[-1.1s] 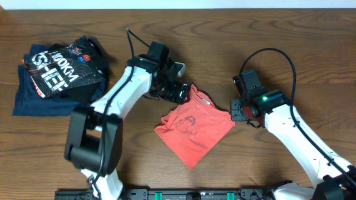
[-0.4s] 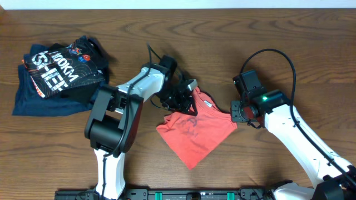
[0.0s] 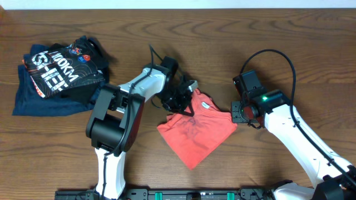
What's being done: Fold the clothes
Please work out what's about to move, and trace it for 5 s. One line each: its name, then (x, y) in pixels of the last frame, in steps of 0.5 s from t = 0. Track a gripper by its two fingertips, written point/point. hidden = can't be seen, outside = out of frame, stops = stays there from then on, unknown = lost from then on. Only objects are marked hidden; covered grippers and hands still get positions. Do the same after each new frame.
red folded shirt: (196, 129) (143, 87) (97, 46) (66, 52) (54, 64) stops
robot's left gripper: (193, 112)/(193, 113) (137, 70)/(138, 70) (80, 36)/(80, 36) (32, 47)/(34, 46) (19, 59)/(47, 45) (113, 71)/(139, 69) (105, 84)/(138, 86) (92, 109)/(128, 113) (93, 119)/(128, 123) stops
robot's right gripper: (235, 114)/(247, 114) (235, 114)/(248, 114) (235, 114)/(248, 114) (235, 114)/(248, 114) (230, 111)/(250, 111) (222, 77)/(248, 78) (267, 81)/(298, 88) (277, 112)/(310, 120) (274, 130)/(307, 137) (275, 125)/(307, 130) (263, 109)/(294, 108)

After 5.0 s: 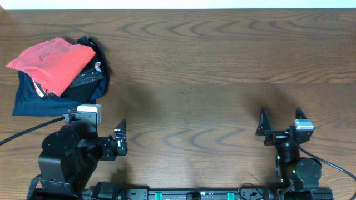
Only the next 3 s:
robot's left gripper: (93, 119)/(128, 123) (93, 119)/(128, 123) (93, 119)/(128, 123) (88, 131)/(123, 132) (89, 122)/(120, 120) (95, 113)/(125, 114) (95, 113)/(125, 114)
robot's right gripper: (263, 109)/(294, 108) (257, 112)/(286, 111) stops

